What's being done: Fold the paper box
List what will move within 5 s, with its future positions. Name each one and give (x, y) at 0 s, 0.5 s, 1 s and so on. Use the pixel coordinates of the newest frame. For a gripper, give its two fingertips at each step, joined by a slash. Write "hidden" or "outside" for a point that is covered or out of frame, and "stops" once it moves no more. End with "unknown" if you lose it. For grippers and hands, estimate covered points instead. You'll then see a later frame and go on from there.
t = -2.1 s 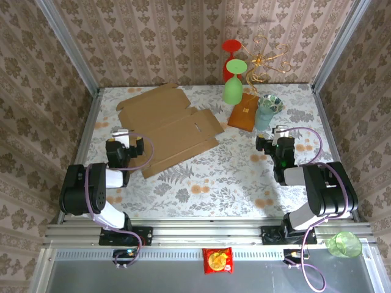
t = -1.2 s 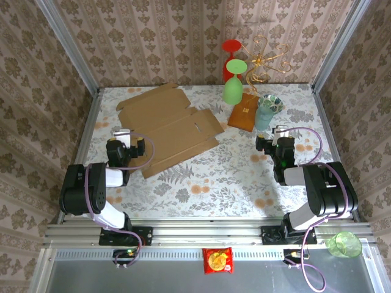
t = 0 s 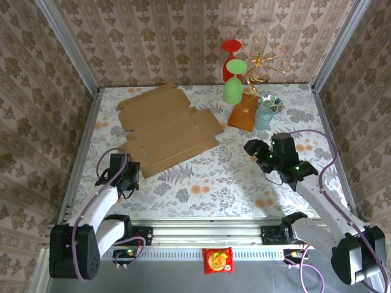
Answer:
brown cardboard box: (166, 130) (167, 127) (169, 125) (170, 123) (168, 124) (187, 120) (192, 113) (206, 141) (208, 151) stops
robot's left gripper: (137, 180)/(138, 167) (139, 167)/(139, 163) (140, 150)/(140, 150) (143, 152)/(143, 152) (142, 153)/(142, 152) (106, 136)/(110, 125) (102, 128)/(107, 117) (113, 124)/(119, 114) (142, 121)/(149, 114) (161, 127)/(168, 120) (170, 129)/(177, 123)
robot's right gripper: (246, 147)/(255, 157) (240, 145)/(247, 156) (219, 153)/(226, 164) (188, 143)/(192, 152) (186, 141)/(186, 141) (191, 124)/(191, 124) (204, 86)/(204, 87) (201, 107)/(201, 107) (206, 125)/(206, 125) (209, 124)/(209, 125) (210, 123)/(210, 123)

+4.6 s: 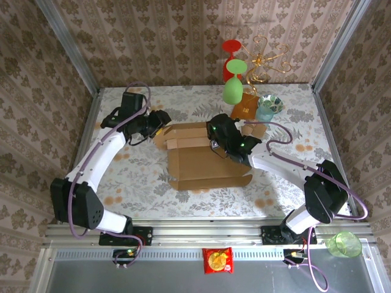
brown cardboard box: (209, 152) (210, 153) (211, 153) (214, 154) (217, 155) (219, 157) (221, 158) (222, 162) (222, 162) (223, 161) (222, 158)
robot's left gripper: (163, 128)/(170, 121) (171, 130)/(177, 123) (175, 129)/(178, 126) (138, 136)/(139, 132) (147, 148)/(149, 143) (159, 136)/(162, 133) (169, 142)/(172, 140) (160, 146)/(165, 145) (156, 144)/(168, 146) (172, 146)/(172, 146) (176, 143)/(176, 143)
robot's right gripper: (209, 124)/(210, 124) (210, 123)/(210, 123) (210, 126)/(210, 126) (215, 124)/(215, 124) (217, 124)/(217, 124) (218, 127)/(218, 127) (218, 126)/(218, 126) (219, 126)/(219, 126) (218, 126)/(218, 126) (219, 125)/(219, 125) (216, 122)/(216, 122)

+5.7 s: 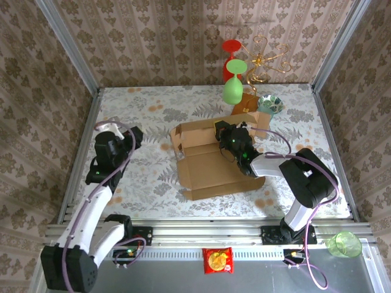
robot's left gripper: (136, 131)/(140, 128) (166, 139)/(170, 139) (176, 140)/(181, 142) (178, 139)/(185, 142) (182, 138)/(190, 141) (182, 137)/(186, 138) (183, 134)/(189, 136) (185, 133)/(186, 133) (186, 133)/(186, 133) (185, 132)/(186, 133) (177, 136)/(178, 136)
robot's right gripper: (215, 123)/(215, 123) (214, 123)/(214, 123) (214, 121)/(214, 121) (213, 121)/(213, 121) (214, 121)/(213, 121) (214, 120)/(214, 120) (215, 119)/(215, 119) (217, 119)/(217, 119) (218, 119)/(218, 119) (221, 122)/(220, 130) (263, 113)/(263, 123)

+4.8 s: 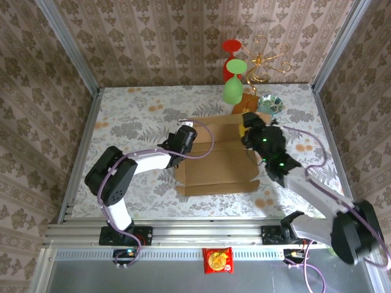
brown cardboard box: (219, 154) (215, 158) (213, 159) (213, 159) (214, 158) (214, 158) (213, 159) (211, 159) (208, 160) (201, 162) (195, 163)
robot's left gripper: (180, 134)/(181, 135) (176, 138)/(177, 138) (175, 139)/(176, 139) (175, 139)/(176, 139) (175, 139)/(176, 139) (175, 138)/(175, 139) (174, 139)/(174, 140) (174, 139)/(174, 139) (173, 139)/(173, 140) (162, 138)/(162, 138) (163, 137)/(164, 137)
robot's right gripper: (242, 114)/(241, 124) (251, 118)/(255, 127) (240, 117)/(246, 125) (238, 118)/(242, 124) (238, 117)/(241, 123) (253, 139)/(257, 147) (247, 144)/(253, 150) (239, 139)/(242, 144) (230, 146)/(233, 149) (264, 123)/(268, 127) (254, 135)/(259, 137)

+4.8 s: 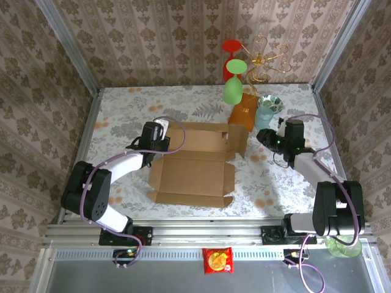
brown cardboard box: (195, 163) (195, 163) (194, 161) (194, 160) (192, 161) (192, 158) (193, 157) (195, 154) (195, 153) (200, 151) (210, 154)
robot's left gripper: (163, 138)/(163, 138) (163, 137)/(164, 137) (162, 135)/(163, 136) (162, 134)/(163, 134) (161, 133)/(162, 133) (161, 133)/(162, 133) (161, 133)/(162, 133) (161, 133)/(162, 133) (161, 133)/(162, 133) (166, 134)/(166, 134) (173, 137)/(173, 137)
robot's right gripper: (258, 134)/(263, 137) (251, 138)/(257, 140) (240, 135)/(246, 137) (243, 129)/(249, 131) (238, 134)/(244, 136) (231, 138)/(237, 139) (226, 142)/(232, 142) (223, 136)/(230, 134) (223, 133)/(233, 130) (221, 133)/(230, 129) (227, 131)/(237, 126)

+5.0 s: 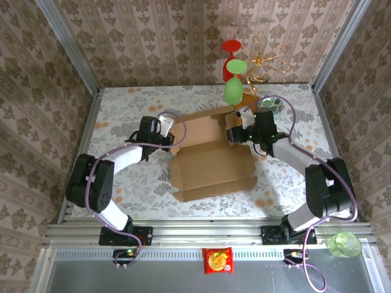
brown cardboard box: (210, 154) (211, 154) (210, 154) (207, 156) (202, 158) (197, 160) (194, 157) (194, 155) (195, 154) stops
robot's left gripper: (173, 137)/(173, 137) (174, 137)/(174, 138) (173, 137)/(173, 137) (174, 137)/(174, 137) (173, 135)/(174, 135) (170, 130)/(170, 131) (170, 125)/(171, 125) stops
robot's right gripper: (227, 131)/(237, 126) (230, 129)/(239, 126) (231, 127)/(234, 126) (239, 126)/(247, 124) (253, 132)/(264, 131) (253, 141)/(262, 142) (236, 139)/(244, 139) (232, 141)/(241, 139) (230, 142)/(239, 139) (228, 133)/(236, 130) (225, 129)/(232, 127)

